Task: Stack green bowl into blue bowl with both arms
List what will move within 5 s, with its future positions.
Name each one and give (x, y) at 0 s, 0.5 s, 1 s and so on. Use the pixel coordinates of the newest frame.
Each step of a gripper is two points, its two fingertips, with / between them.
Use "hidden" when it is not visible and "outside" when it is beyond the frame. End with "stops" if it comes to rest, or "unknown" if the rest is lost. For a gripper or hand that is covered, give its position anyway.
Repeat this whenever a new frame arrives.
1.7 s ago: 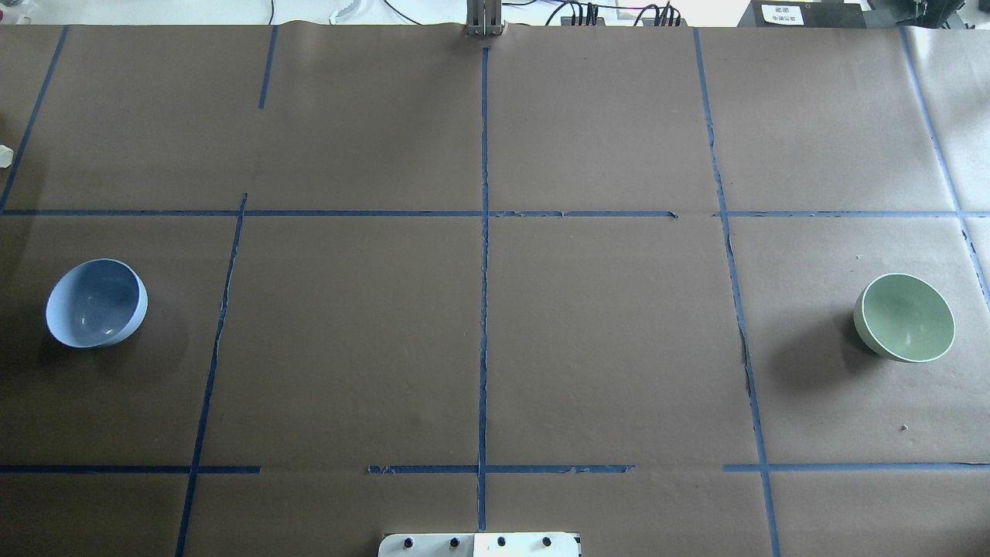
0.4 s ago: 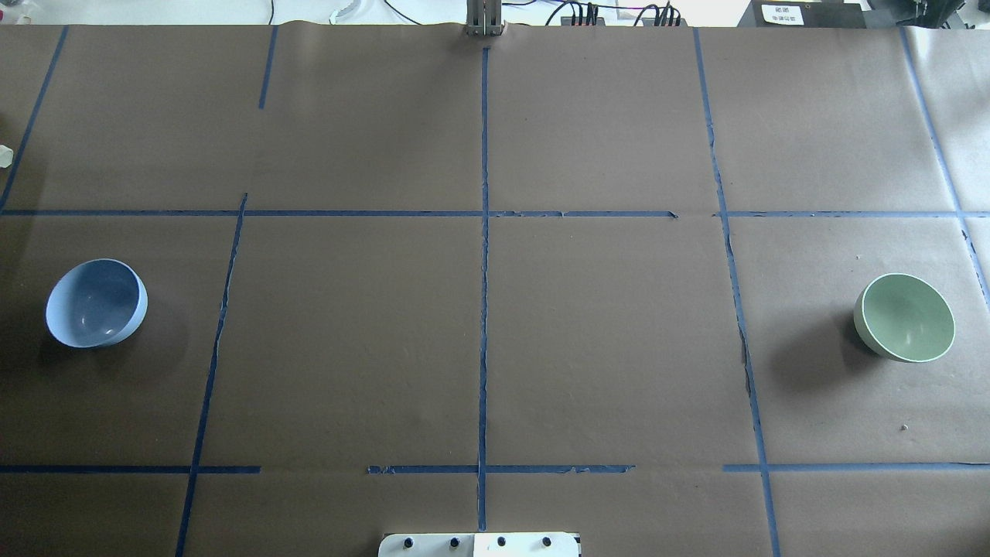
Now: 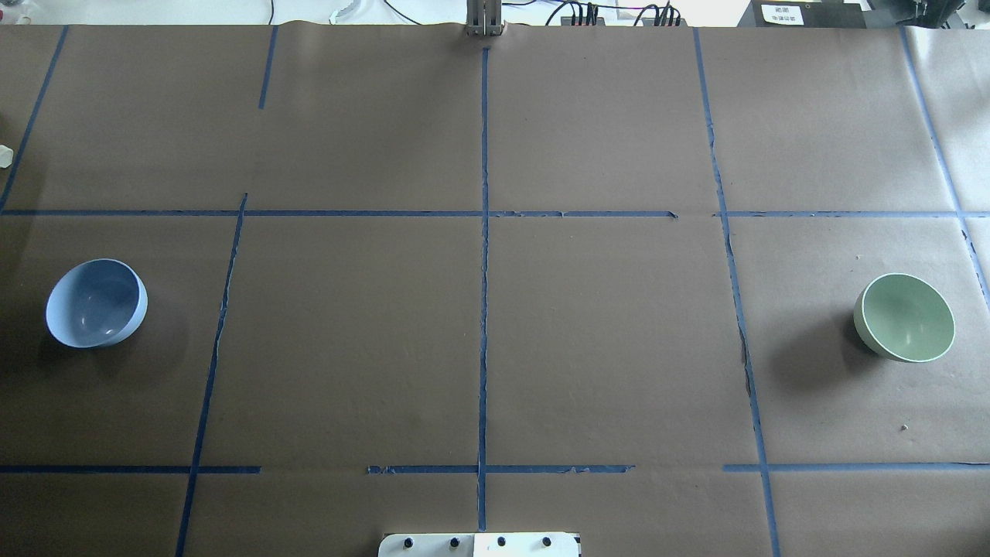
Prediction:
blue bowl: (97, 303) (97, 303) (97, 303) (97, 303) (97, 303) (103, 302) (195, 285) (403, 250) (472, 282) (488, 302) (489, 305)
robot's left gripper: outside outside outside outside outside/(16, 304) (30, 308)/(78, 305) (144, 271)/(148, 270) (362, 259)/(365, 258) (444, 296)/(446, 295) (444, 303)/(448, 302) (411, 299)/(453, 285)

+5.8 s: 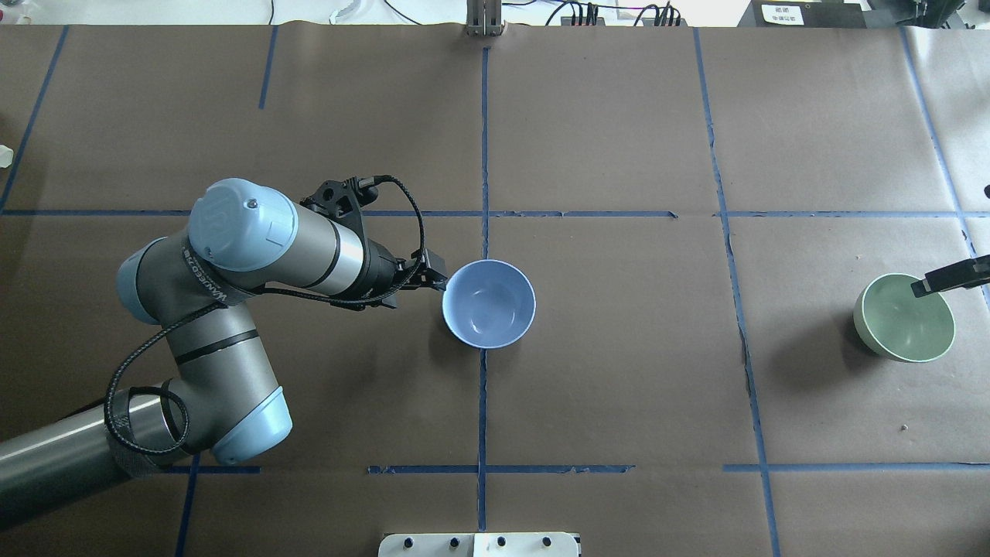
green bowl: (903, 317) (903, 317) (863, 305) (644, 268) (494, 274) (483, 287) (488, 299) stops
robot's left gripper: (395, 289)/(440, 273) (393, 287)/(439, 271) (390, 277)/(436, 260) (378, 262)/(425, 243) (325, 258)/(372, 237) (314, 258)/(361, 236) (313, 257)/(362, 234) (267, 256)/(316, 236) (39, 232)/(89, 230) outside outside
robot's right gripper: (913, 289)/(958, 281) (906, 317)/(938, 311) (883, 306)/(886, 305) (629, 280)/(631, 281) (511, 289)/(514, 290) (512, 299)/(515, 300) (517, 288)/(550, 302) (657, 237)/(708, 256) (909, 223)/(960, 219) outside outside

